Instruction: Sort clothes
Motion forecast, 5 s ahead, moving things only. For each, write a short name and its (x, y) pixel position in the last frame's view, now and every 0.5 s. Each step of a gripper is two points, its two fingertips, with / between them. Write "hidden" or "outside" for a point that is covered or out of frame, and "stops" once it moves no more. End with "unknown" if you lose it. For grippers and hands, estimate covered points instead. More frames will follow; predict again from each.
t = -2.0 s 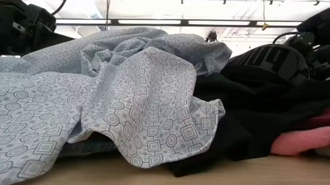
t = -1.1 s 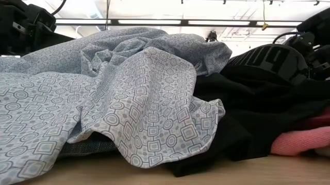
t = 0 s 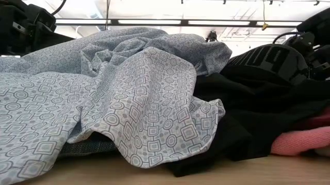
robot's left gripper: (84, 47)/(78, 43) (84, 47)/(78, 43) (84, 47)/(78, 43) (84, 47)/(78, 43) (84, 47)/(78, 43) (84, 39)/(78, 34) (81, 22)/(75, 15) (93, 23)/(89, 16) (125, 2)/outside (133, 28)/(131, 14) (111, 50)/(109, 39)

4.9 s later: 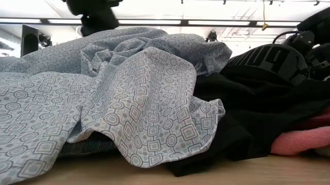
light blue patterned garment: (108, 95) (108, 82) (108, 69) (130, 49) (151, 31) (144, 32) (137, 33) (133, 38) hidden hidden hidden
robot's left gripper: (117, 42)/(115, 30) (104, 73)/(103, 71) outside outside outside outside outside (136, 16)/(136, 16) (145, 62)/(146, 62) (142, 79)/(147, 77) (144, 34)/(148, 31)
robot's right gripper: (267, 92)/(261, 95) (265, 89)/(260, 92) (264, 86)/(258, 89) (264, 85)/(258, 88) (263, 85)/(258, 88) (263, 85)/(258, 88) (263, 85)/(258, 88) (262, 82)/(257, 85) stops

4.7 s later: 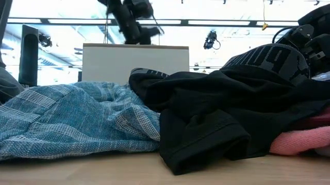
robot's left gripper: (145, 64)/(150, 61) (143, 16)/(147, 11) (123, 3)/outside (110, 14)/(107, 5) (110, 31)/(107, 22) (111, 31)/(109, 24) stops
robot's right gripper: (262, 81)/(256, 84) (262, 81)/(256, 84) (262, 81)/(256, 84) (260, 77)/(255, 81) (257, 69)/(253, 74) (260, 52)/(255, 57) (263, 26)/(259, 31) (264, 48)/(257, 57) (286, 85)/(271, 93) (284, 83)/(284, 83) (277, 53)/(277, 53)

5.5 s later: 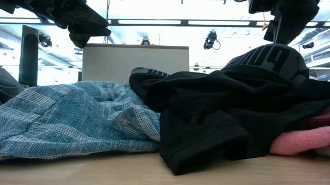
long white sock: (312, 90) (312, 90) hidden (293, 58) (238, 43) (169, 25) (143, 28) hidden hidden hidden hidden
robot's left gripper: (111, 33)/(108, 25) (110, 33)/(108, 25) (110, 32)/(107, 24) (109, 34)/(106, 26) (108, 38)/(105, 31) (108, 41)/(105, 34) (106, 44)/(103, 39) stops
robot's right gripper: (277, 51)/(276, 53) (279, 61)/(268, 72) (300, 109)/(296, 110) (280, 51)/(280, 52) outside outside outside (133, 59)/(134, 60) (145, 56)/(150, 61) (187, 17)/(192, 29) (260, 43)/(266, 52)

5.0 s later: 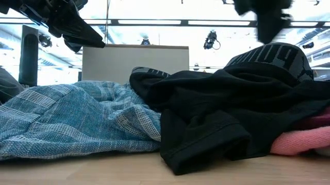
robot's right gripper: (260, 43)/(266, 52) (310, 97)/(319, 102) (318, 128)/(320, 129) (273, 35)/(274, 35) outside (152, 7)/(152, 7) (142, 74)/(143, 74) (143, 58)/(149, 65) (174, 14)/(178, 22) outside (320, 3)/(313, 21)

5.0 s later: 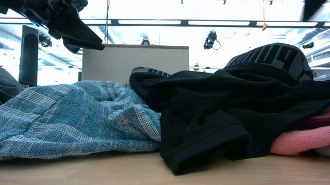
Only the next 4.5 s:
white sock: hidden hidden hidden hidden hidden (321, 69) (320, 78) (319, 88) (319, 90) (309, 61)
dark pink garment: (317, 121) (317, 121) (319, 114) (320, 107) (322, 100) hidden hidden hidden hidden (323, 83)
robot's right gripper: (320, 3)/(313, 21) outside outside outside outside outside (303, 55)/(303, 55) (322, 55)/(322, 56) outside (303, 34)/(303, 34)

